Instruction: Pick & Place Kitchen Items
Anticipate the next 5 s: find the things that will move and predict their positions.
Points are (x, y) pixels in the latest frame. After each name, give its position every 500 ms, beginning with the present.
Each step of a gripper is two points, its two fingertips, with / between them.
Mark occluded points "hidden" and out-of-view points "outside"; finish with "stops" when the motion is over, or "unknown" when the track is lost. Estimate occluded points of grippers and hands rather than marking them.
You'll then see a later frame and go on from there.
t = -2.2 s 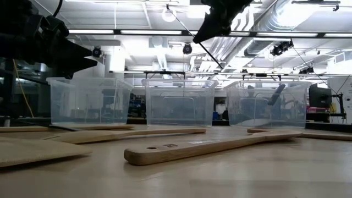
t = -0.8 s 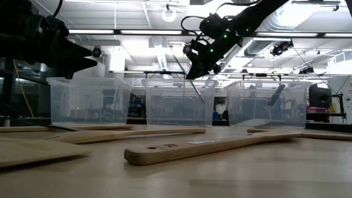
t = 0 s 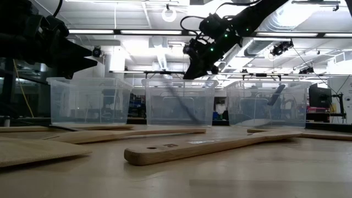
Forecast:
thin black utensil: (183, 105) (180, 122) stops
robot's left gripper: (95, 65)/(91, 56) (95, 65)/(91, 56) (95, 65)/(91, 56) (95, 65)/(91, 56) (95, 65)/(91, 56) (95, 65)/(91, 56) (95, 65)/(91, 56) (95, 65)/(90, 54) (95, 55)/(89, 45) (95, 62)/(88, 49) (88, 84)/(77, 73)
robot's right gripper: (185, 77)/(188, 78) (188, 57)/(191, 61) (209, 36)/(208, 42) (227, 25)/(223, 32) (226, 31)/(224, 36) stops

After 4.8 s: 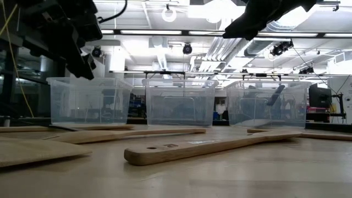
thin black utensil: (52, 127) (52, 127) (52, 127) (52, 127) (53, 127) (53, 127) (63, 120) (76, 111) (100, 89) (133, 60) (153, 51)
robot's left gripper: (92, 76)/(83, 64) (77, 101)/(61, 97) (66, 119)/(48, 119) (66, 124)/(45, 125) (68, 129)/(47, 131) (65, 129)/(57, 130) (61, 130)/(58, 130) (76, 120)/(73, 120) (106, 86)/(104, 86) (142, 54)/(141, 55) (157, 47)/(157, 48)

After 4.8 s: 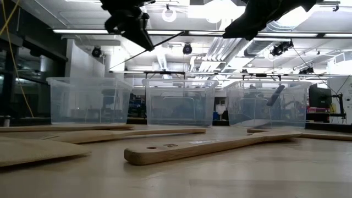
thin black utensil: (146, 51) (162, 52) (174, 66) (181, 78) (180, 98) (179, 120) (179, 123) stops
robot's left gripper: (152, 49)/(152, 49) (165, 50)/(165, 51) (178, 63)/(177, 64) (183, 78)/(182, 78) (181, 83)/(180, 84) (180, 84)/(179, 85) (180, 72)/(179, 73) (177, 64)/(177, 64) (174, 59)/(174, 59) (152, 62)/(152, 62) (126, 69)/(126, 69)

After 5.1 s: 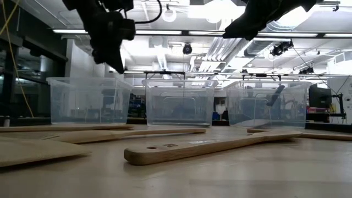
slotted wooden spoon: (66, 128) (66, 128) (66, 128) (66, 128) (66, 128) (66, 128) (66, 128) (69, 119) (84, 91) (108, 58) (113, 47)
robot's left gripper: (122, 72)/(122, 71) (95, 83)/(97, 80) (79, 98)/(80, 97) (76, 115)/(79, 115) (70, 126)/(71, 129) (68, 129)/(69, 131) (67, 130)/(68, 130) (78, 118)/(78, 119) (100, 93)/(101, 92) (120, 53)/(121, 53) (119, 40)/(121, 42)

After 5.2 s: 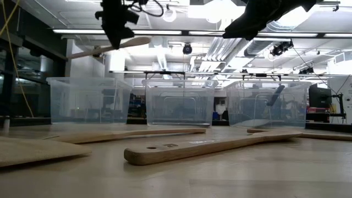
slotted wooden spoon: (110, 48) (108, 70) (107, 73) (100, 82) (99, 83) (94, 96) (89, 102) stops
robot's left gripper: (114, 46)/(116, 48) (112, 67)/(114, 69) (111, 70)/(112, 72) (105, 78)/(106, 81) (104, 80)/(106, 82) (103, 80)/(106, 84) (105, 73)/(108, 77) (115, 60)/(119, 62) (116, 60)/(121, 58) (118, 74)/(130, 69) (120, 92)/(133, 87)

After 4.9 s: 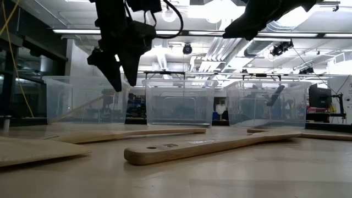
solid wooden spoon: (120, 135) (120, 135) (120, 135) (120, 135) (111, 133) (100, 130) (94, 119) (109, 75) (128, 41) (127, 45) (120, 62)
robot's left gripper: (119, 89)/(132, 84) (124, 106)/(136, 100) (123, 118)/(135, 114) (123, 128)/(135, 126) (122, 131)/(130, 132) (102, 135)/(105, 136) (100, 117)/(103, 117) (109, 73)/(113, 71) (134, 38)/(139, 37) (130, 40)/(133, 42) (118, 60)/(120, 62)

